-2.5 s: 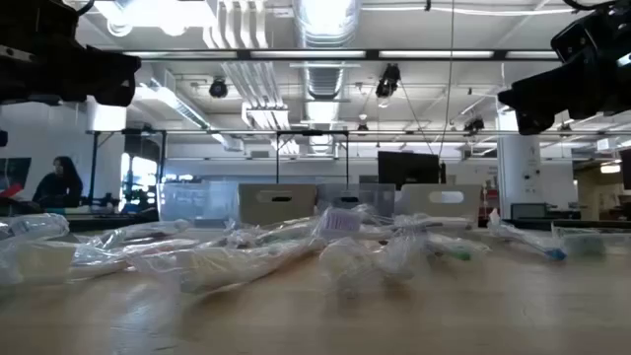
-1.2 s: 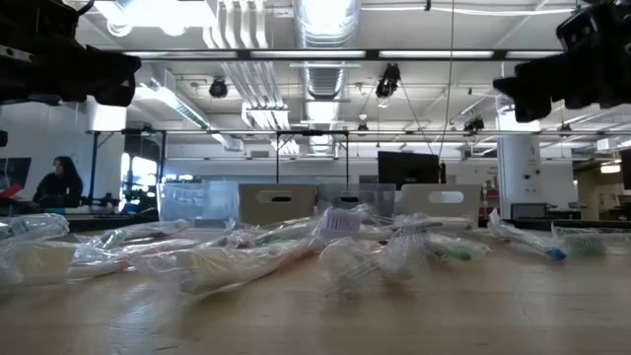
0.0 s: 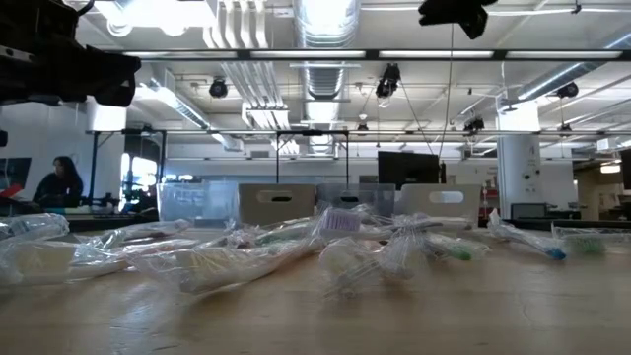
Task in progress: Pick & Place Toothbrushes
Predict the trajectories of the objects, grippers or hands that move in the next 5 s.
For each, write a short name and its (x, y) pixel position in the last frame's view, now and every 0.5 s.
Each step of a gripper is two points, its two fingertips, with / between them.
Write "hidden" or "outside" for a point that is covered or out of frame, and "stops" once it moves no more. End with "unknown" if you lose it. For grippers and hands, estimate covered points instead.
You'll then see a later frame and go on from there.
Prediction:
robot's right gripper: (417, 16)/(417, 25) outside (391, 22)/(392, 27) (456, 42)/(456, 42) (491, 64)/(491, 64) (563, 97)/(563, 97) outside (619, 155)/(618, 155) (615, 146)/(606, 150) outside/(622, 172) outside

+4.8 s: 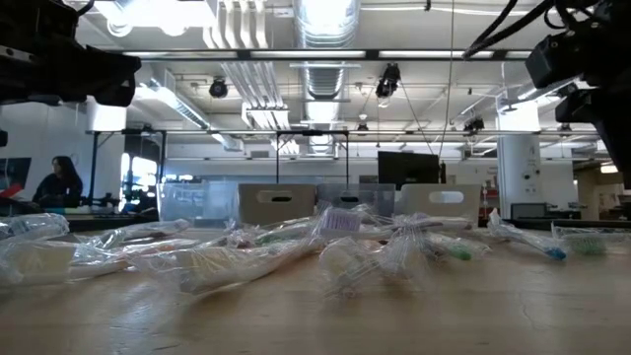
wrapped green toothbrush: (609, 243) (609, 243) (612, 243) (612, 242) (607, 238) (598, 228) (554, 172) (498, 167) (468, 154) (438, 141) (427, 134)
robot's right gripper: outside outside outside outside outside outside (564, 184)/(564, 184) (474, 166)/(475, 167) (446, 159)/(446, 159) (420, 142)/(421, 142) (418, 130)/(419, 131)

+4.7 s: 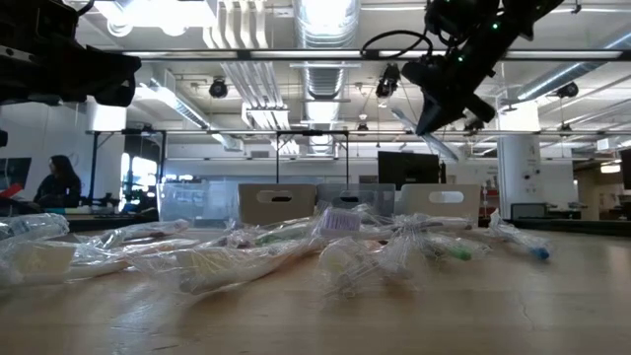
wrapped green toothbrush: (426, 136) (428, 133) (417, 139) (419, 158) (424, 170) (422, 183) hidden hidden hidden hidden hidden
robot's right gripper: (417, 135)/(418, 135) (421, 133)/(422, 133) (410, 140)/(411, 141) (413, 160)/(414, 160) (423, 174)/(424, 174) (423, 193)/(424, 193) (426, 215)/(427, 215) (427, 223)/(428, 223) (423, 222)/(428, 221) (419, 213)/(429, 212) (414, 178)/(422, 178)

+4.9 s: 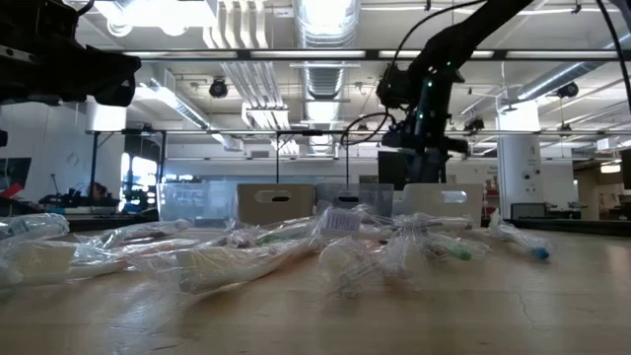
robot's right gripper: (414, 185)/(423, 185) (413, 155)/(418, 156) (411, 141)/(413, 142) (410, 131)/(413, 131) (412, 109)/(413, 110) (447, 77)/(447, 78) (477, 84)/(477, 84) (524, 109)/(539, 113) (515, 162)/(547, 171) (497, 185)/(532, 198) (489, 206)/(520, 215)

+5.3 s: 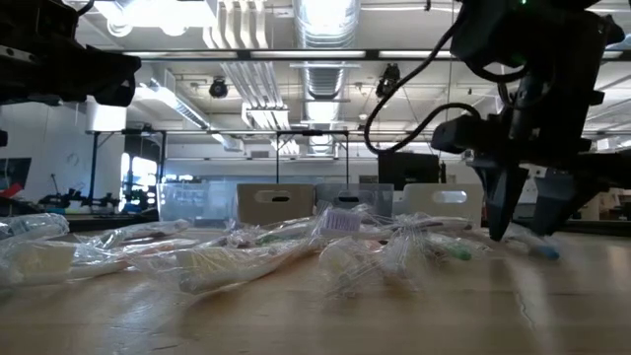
wrapped blue toothbrush: (525, 238) (537, 239) (562, 240) (556, 231) (515, 189) (475, 146) (439, 112) (418, 111) (398, 113) (377, 129) (356, 145)
robot's right gripper: (495, 242)/(529, 249) (519, 245)/(539, 247) (531, 245)/(533, 245) (535, 242)/(537, 242) (505, 188)/(508, 189) (459, 126)/(461, 127) (422, 108)/(424, 109) (406, 93)/(407, 94) (387, 120)/(388, 120) (355, 133)/(356, 134) (350, 147)/(351, 147)

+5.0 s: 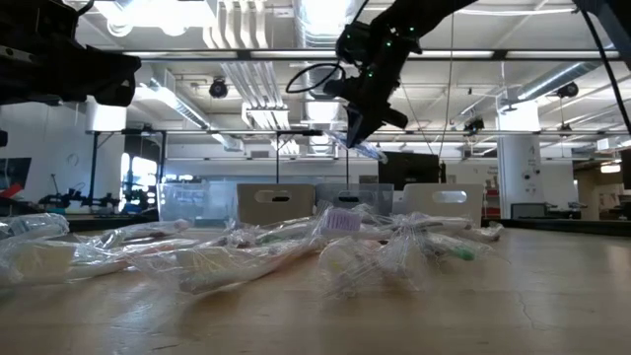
wrapped blue toothbrush: (356, 145) (359, 160) (351, 183) (355, 202) (357, 213) (357, 213) hidden hidden hidden hidden hidden
robot's left gripper: (141, 77)/(139, 77) (141, 77)/(139, 77) (141, 77)/(139, 77) (141, 77)/(139, 77) (141, 77)/(139, 77) (141, 77)/(139, 77) (141, 77)/(139, 77) (141, 77)/(139, 77) (141, 77)/(139, 77) (141, 77)/(139, 77) (154, 77)/(153, 76)
robot's right gripper: (350, 147)/(351, 147) (352, 164)/(353, 164) (349, 187)/(350, 188) (351, 206)/(352, 206) (353, 227)/(354, 227) (350, 228)/(355, 229) (343, 211)/(353, 213) (341, 176)/(350, 179) (348, 119)/(352, 122) (391, 78)/(391, 78) (470, 53)/(470, 53)

